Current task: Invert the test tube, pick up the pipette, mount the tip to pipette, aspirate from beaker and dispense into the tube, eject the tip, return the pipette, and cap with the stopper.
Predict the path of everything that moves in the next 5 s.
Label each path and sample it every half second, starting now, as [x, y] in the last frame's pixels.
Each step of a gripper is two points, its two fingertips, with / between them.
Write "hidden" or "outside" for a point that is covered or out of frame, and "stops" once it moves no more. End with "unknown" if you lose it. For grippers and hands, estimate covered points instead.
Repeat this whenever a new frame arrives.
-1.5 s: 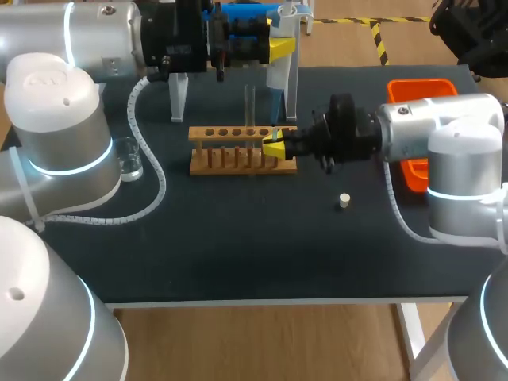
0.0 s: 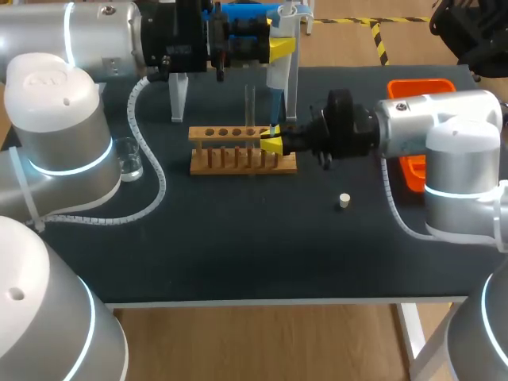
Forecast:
robot's right gripper: [257, 143]/[257, 141] [257, 141]/[257, 139] [258, 142]/[257, 140] [259, 142]/[259, 140] [260, 144]/[260, 141] [260, 144]/[260, 142] [258, 143]/[258, 141] [257, 141]/[257, 139] [256, 135]/[256, 133] [257, 129]/[257, 127] [259, 130]/[258, 121]

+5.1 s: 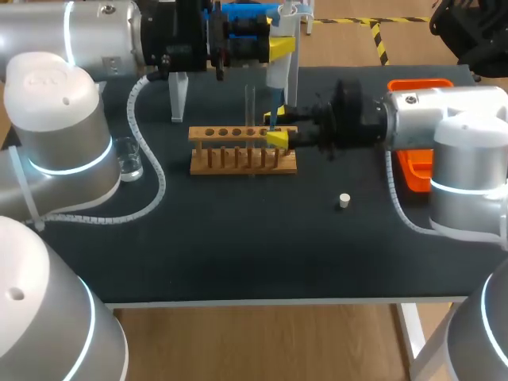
white pipette with blue plunger: [281, 43] [281, 43] [281, 44] [281, 44] [268, 44] [220, 47] [168, 52] [129, 55] [116, 56] [110, 57] [106, 57]
translucent blue pipette tip: [274, 114] [274, 115] [274, 115] [274, 115] [261, 114] [219, 116] [172, 118] [138, 118] [127, 117] [122, 117] [120, 117]
robot's left gripper: [293, 28]/[295, 39] [293, 28]/[295, 39] [293, 28]/[295, 39] [293, 28]/[295, 39] [289, 28]/[291, 38] [227, 35]/[230, 46] [167, 43]/[170, 53] [134, 45]/[137, 54] [121, 47]/[125, 56] [113, 47]/[117, 56] [110, 47]/[113, 55]
robot's right gripper: [262, 135]/[260, 121] [296, 160]/[291, 123] [321, 167]/[316, 130] stops

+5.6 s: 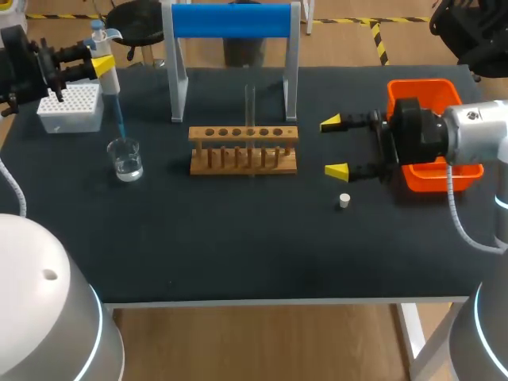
robot's right gripper: [322, 168]/[317, 131] [314, 172]/[309, 133] [289, 174]/[287, 135] [251, 168]/[251, 130] [228, 163]/[233, 127] [203, 162]/[212, 127] [182, 168]/[193, 134] [168, 169]/[182, 137] [166, 175]/[181, 144] [164, 176]/[180, 145] [161, 181]/[177, 150]

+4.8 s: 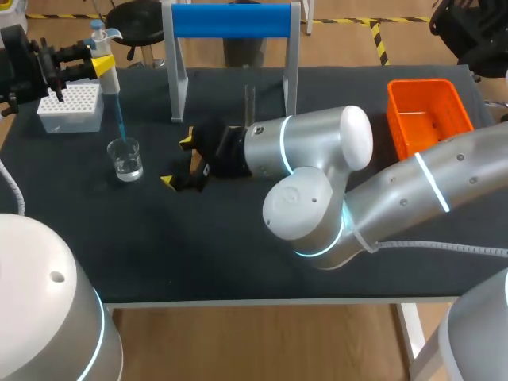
white pipette with blue plunger: [105, 57] [105, 57] [105, 57] [105, 57] [104, 59] [103, 66] [104, 71] [106, 78] [106, 83] stops
translucent blue pipette tip: [120, 117] [120, 117] [120, 117] [120, 117] [120, 119] [118, 124] [119, 129] [121, 135] [123, 139] stops
robot's left gripper: [109, 47]/[113, 56] [109, 47]/[113, 56] [109, 47]/[113, 56] [109, 47]/[113, 56] [109, 48]/[113, 57] [108, 56]/[111, 65] [109, 63]/[112, 71] [112, 70]/[115, 78] [111, 75]/[114, 82] stops

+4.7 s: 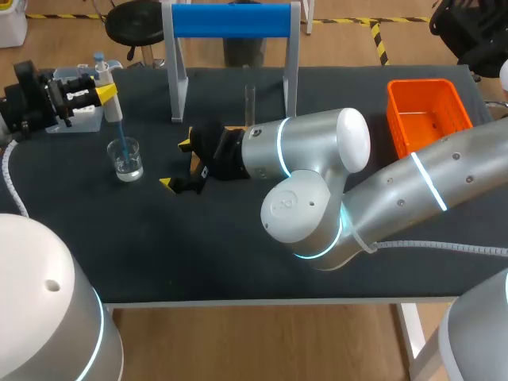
robot's right gripper: [161, 182]/[177, 151] [161, 182]/[177, 151] [160, 182]/[176, 150] [152, 174]/[165, 138] [142, 145]/[152, 105] [143, 107]/[144, 97] [122, 78]/[122, 78] [103, 60]/[103, 60] [95, 52]/[95, 52] [90, 50]/[90, 50] [86, 49]/[86, 49]

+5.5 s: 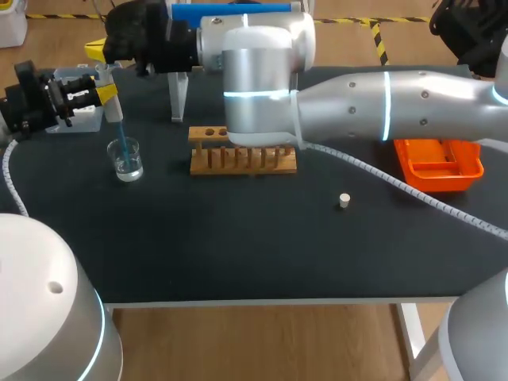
robot's right gripper: [84, 51]/[84, 51] [83, 53]/[83, 53] [85, 60]/[85, 60] [87, 68]/[87, 68] [85, 40]/[85, 39] [114, 45]/[119, 20] [173, 72]/[175, 35] [237, 83]/[236, 48] [274, 98]/[272, 63] [271, 108]/[268, 77] [264, 115]/[262, 86]

